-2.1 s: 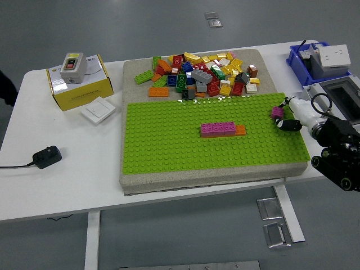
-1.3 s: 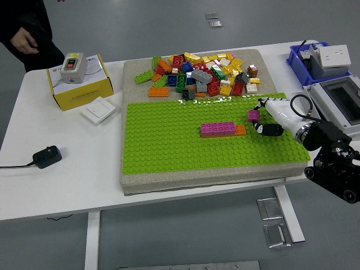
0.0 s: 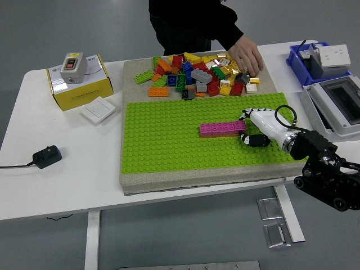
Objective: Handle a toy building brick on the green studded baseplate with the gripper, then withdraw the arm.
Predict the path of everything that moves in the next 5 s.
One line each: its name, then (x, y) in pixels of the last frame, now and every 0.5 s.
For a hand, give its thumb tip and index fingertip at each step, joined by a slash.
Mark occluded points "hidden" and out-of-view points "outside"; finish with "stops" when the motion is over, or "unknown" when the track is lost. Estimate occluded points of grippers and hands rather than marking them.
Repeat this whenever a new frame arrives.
long grey brick: (201, 76) (201, 76) (201, 76) (202, 76) (240, 81) (268, 103) stops
white robot hand: (240, 132)/(239, 119) (239, 132)/(237, 119) (238, 133)/(237, 120) (238, 132)/(238, 119) (238, 130)/(235, 118) (239, 131)/(234, 117) (238, 131)/(234, 117) (239, 126)/(236, 111) (241, 128)/(239, 117) (241, 128)/(239, 119) (239, 132)/(236, 122)
human hand: (247, 69)/(254, 75) (247, 57)/(255, 62) (246, 64)/(251, 69) (195, 76)/(203, 80) (221, 81)/(230, 85) (243, 72)/(252, 78) (191, 18)/(195, 21) (97, 32)/(101, 34) outside outside outside

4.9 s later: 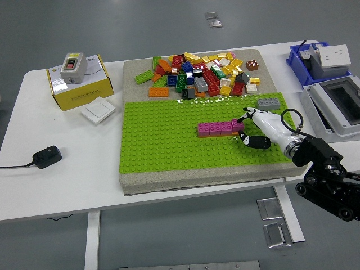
small pink brick: (237, 125) (232, 128) stops
white robot hand: (240, 131)/(238, 121) (232, 134)/(231, 125) (236, 136)/(233, 127) (233, 137)/(231, 127) (266, 91)/(266, 80) (295, 82)/(300, 64) (290, 100)/(298, 77) (271, 107)/(277, 82) (269, 121)/(276, 100) (272, 118)/(279, 99) (279, 111)/(285, 92)

